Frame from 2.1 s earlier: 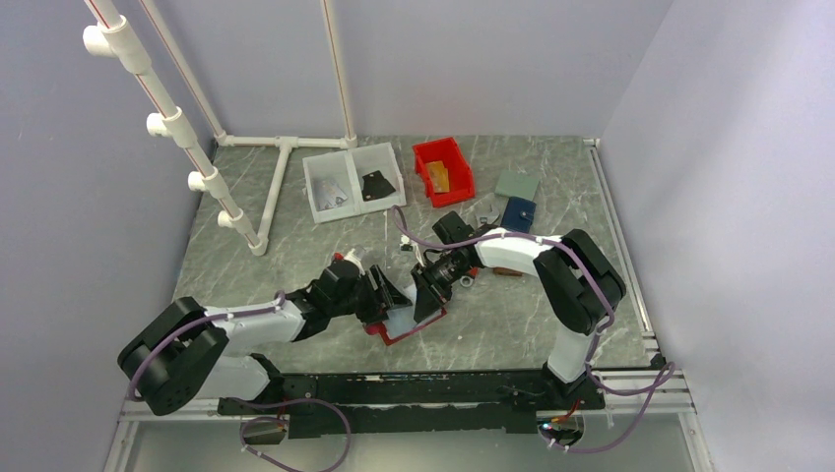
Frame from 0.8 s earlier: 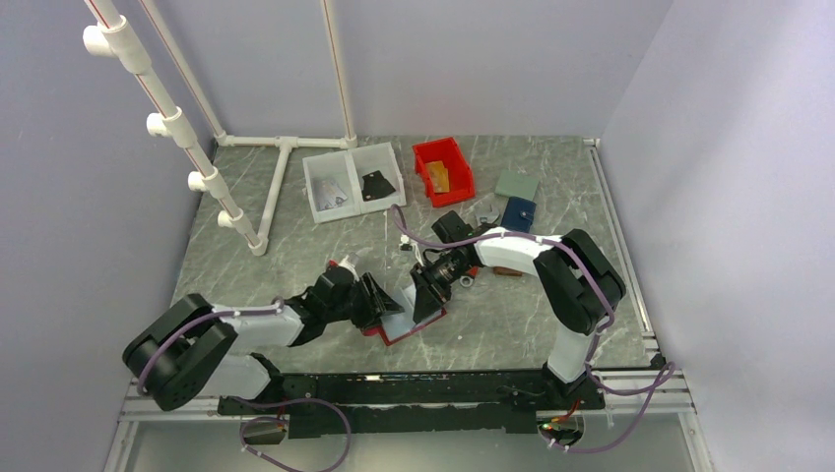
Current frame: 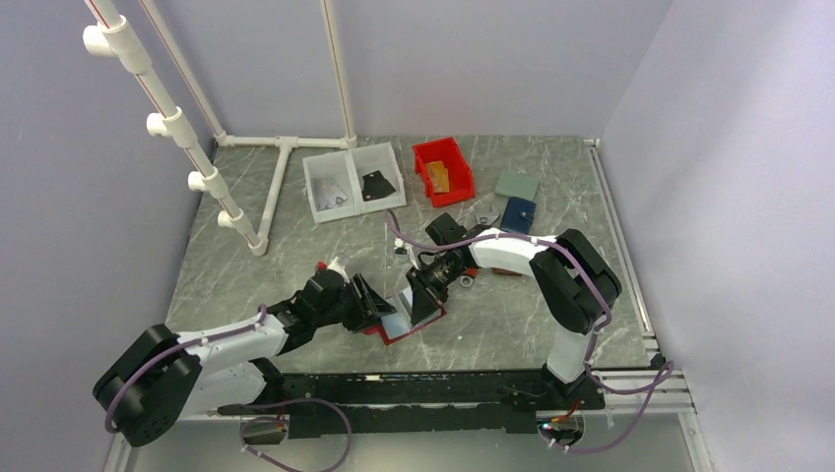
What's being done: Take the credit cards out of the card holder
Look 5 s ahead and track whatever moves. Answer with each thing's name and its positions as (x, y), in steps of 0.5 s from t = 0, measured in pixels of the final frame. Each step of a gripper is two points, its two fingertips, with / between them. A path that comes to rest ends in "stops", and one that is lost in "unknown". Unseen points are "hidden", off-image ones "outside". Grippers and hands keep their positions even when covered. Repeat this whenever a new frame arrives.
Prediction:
red card holder: (408, 316) (408, 316) (408, 316) (408, 316) (406, 313) (405, 310) (409, 305) (415, 301) stops
gold credit card: hidden hidden (407, 308) (411, 308) (413, 300) (416, 293) (420, 290) stops
left gripper: (397, 310)/(382, 321) (391, 307)/(379, 317) (404, 306)/(394, 314) (410, 303)/(397, 312) (412, 299)/(401, 308) (415, 294)/(405, 303) (419, 292)/(410, 299) (421, 293)/(416, 298) stops
right gripper: (411, 323)/(416, 323) (411, 323)/(416, 323) (412, 321)/(417, 321) (412, 313)/(417, 314) (416, 305)/(421, 306) (420, 299)/(425, 300) (423, 297)/(428, 299) (426, 297)/(431, 299) stops

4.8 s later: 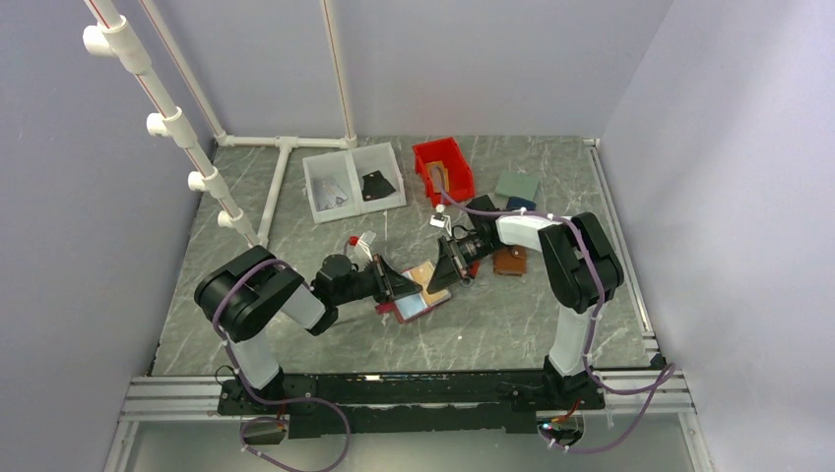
red card holder: (415, 293) (403, 299) (402, 306) (411, 315) (409, 318) (407, 318) (404, 315) (404, 315) (406, 317) (408, 315) (413, 312)
gold credit card: (428, 283) (419, 295) (419, 308) (428, 320) (425, 325) (422, 325) (417, 322) (412, 320) (409, 319) (404, 316) (399, 313)
left gripper: (423, 287)/(420, 291) (412, 297)/(410, 301) (410, 307)/(409, 312) (420, 318)/(418, 322) (418, 322)/(415, 326) (413, 322)/(410, 325) (407, 317)/(405, 321) (403, 314)/(400, 318) (398, 313)/(396, 317) (394, 312)/(391, 316) (390, 310)/(388, 314)
right gripper: (427, 289)/(432, 292) (435, 290)/(441, 302) (440, 285)/(447, 315) (438, 292)/(445, 318) (441, 304)/(446, 321) (438, 313)/(442, 321) stops

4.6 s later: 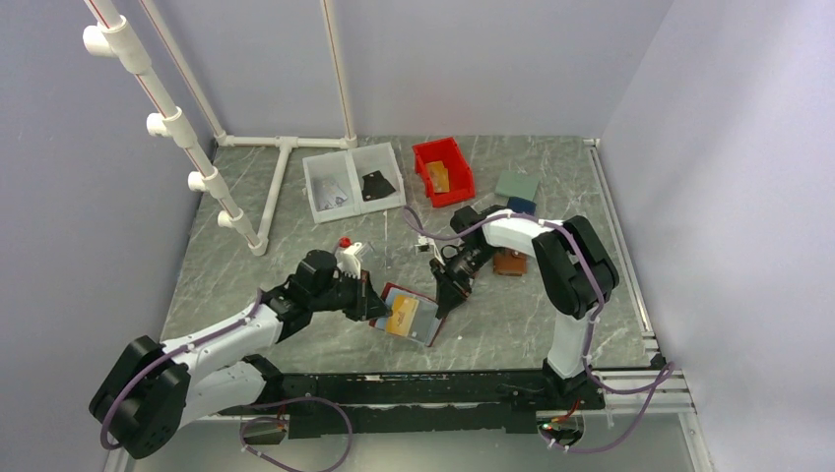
gold credit card: (403, 316) (397, 313) (392, 311) (389, 314) (399, 309) (409, 303) (411, 303) (431, 271) (461, 205) (457, 163) (444, 168)
left gripper: (393, 312)/(390, 316) (389, 309)/(387, 313) (387, 308)/(385, 312) (388, 309)/(386, 313) (397, 303)/(395, 307) (406, 296)/(404, 300) (412, 293)/(406, 299) (403, 282)/(391, 292) (382, 263)/(371, 285) (370, 259)/(359, 290) (370, 261)/(358, 292)
right gripper: (436, 313)/(440, 318) (440, 312)/(443, 317) (443, 308)/(447, 315) (446, 286)/(451, 307) (434, 281)/(442, 307) (420, 278)/(431, 305) (419, 289)/(425, 302) (442, 266)/(445, 271) (470, 204)/(473, 210) (463, 164)/(466, 170) (447, 161)/(450, 169)

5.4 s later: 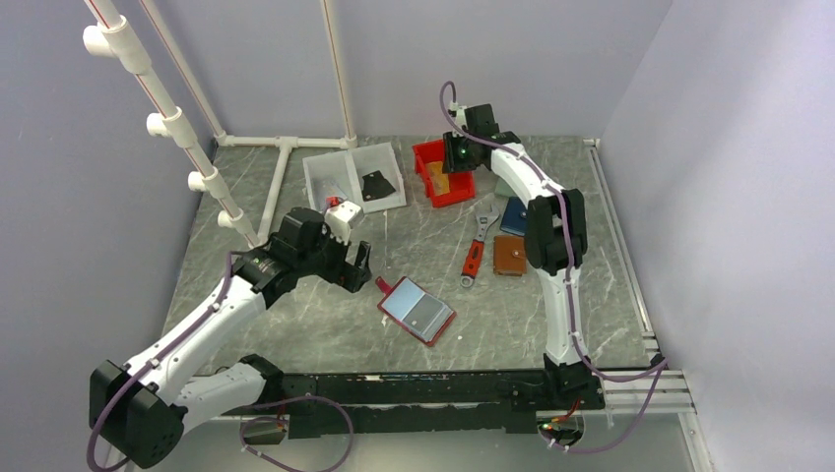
left gripper: (370, 261)/(359, 289) (382, 272)/(372, 291) (394, 283)/(386, 292) (392, 284)/(384, 295) (398, 296)/(385, 305) (412, 301)/(392, 310) (425, 303)/(409, 315) (437, 306)/(425, 321) (442, 309)/(432, 323) (437, 310)/(428, 323) (428, 310)/(421, 319)
right gripper: (442, 159)/(445, 173) (475, 203)/(491, 218) (508, 247)/(537, 263) (514, 248)/(543, 265) (489, 254)/(519, 268) (472, 264)/(502, 274) (471, 267)/(501, 276) stops

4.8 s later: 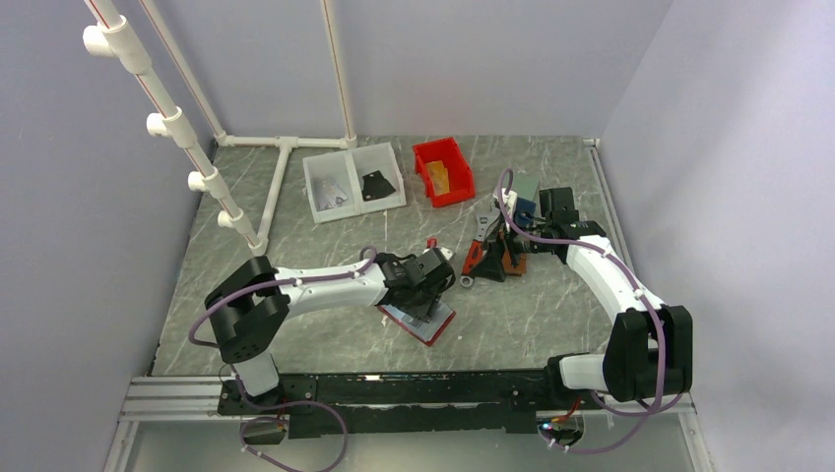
red card holder: (417, 310) (417, 310) (417, 310) (417, 310) (417, 310) (416, 309) (420, 296) (422, 276) (426, 266) (433, 262) (433, 264)
black credit card: (424, 313) (418, 308) (410, 301) (408, 301) (407, 300) (406, 297) (412, 287) (420, 271) (426, 264) stops
left gripper: (433, 310)/(425, 321) (418, 309)/(411, 316) (406, 301)/(401, 307) (407, 298)/(401, 303) (410, 294)/(404, 299) (407, 295)/(402, 300) (409, 287)/(404, 293) (416, 274)/(412, 281) (423, 268)/(419, 275) (426, 266)/(422, 271) (425, 262)/(413, 272)
right gripper: (470, 272)/(501, 280) (470, 272)/(501, 280) (468, 274)/(501, 283) (464, 270)/(481, 286) (459, 266)/(456, 289) (452, 268)/(449, 289) (443, 273)/(440, 287) (438, 274)/(437, 281) stops

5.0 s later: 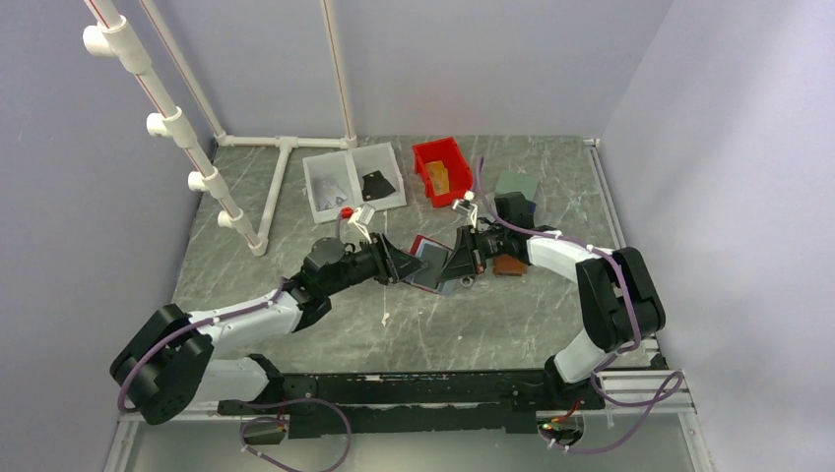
left gripper: (425, 262)/(412, 272) (420, 262)/(412, 270) (412, 263)/(407, 269) (407, 265)/(398, 272) (410, 269)/(401, 277) (417, 271)/(413, 278) (411, 271)/(409, 276) stops

